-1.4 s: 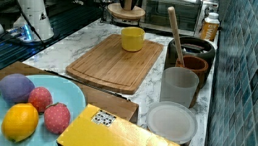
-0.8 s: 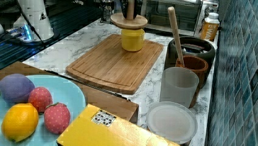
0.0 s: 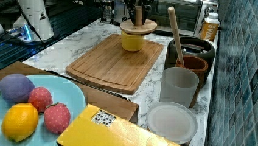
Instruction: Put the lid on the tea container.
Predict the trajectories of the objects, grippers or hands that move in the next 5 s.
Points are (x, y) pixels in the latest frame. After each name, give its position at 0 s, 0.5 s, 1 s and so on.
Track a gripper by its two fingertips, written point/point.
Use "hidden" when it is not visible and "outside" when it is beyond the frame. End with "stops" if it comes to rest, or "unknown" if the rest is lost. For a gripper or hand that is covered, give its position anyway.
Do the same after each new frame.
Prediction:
round wooden lid with handle: (138, 25) (149, 20) (159, 16) (175, 10) (195, 5) (190, 21) (188, 31) (189, 32) (190, 33) (191, 36) (192, 39)
robot gripper: (134, 24)/(143, 24) (144, 19)/(154, 19) (155, 14)/(164, 14) (170, 8)/(180, 8) (188, 2)/(199, 1) (184, 19)/(195, 18) (182, 29)/(193, 29) (184, 31)/(194, 31) (185, 32)/(195, 32) (185, 34)/(197, 33) (183, 35)/(198, 34)

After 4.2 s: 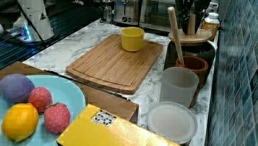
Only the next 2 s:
round wooden lid with handle: (190, 34) (191, 37) (192, 39) stops
robot gripper: (185, 33)/(196, 33) (184, 34)/(197, 34) (182, 34)/(199, 32) (180, 32)/(201, 29) (179, 31)/(203, 27)

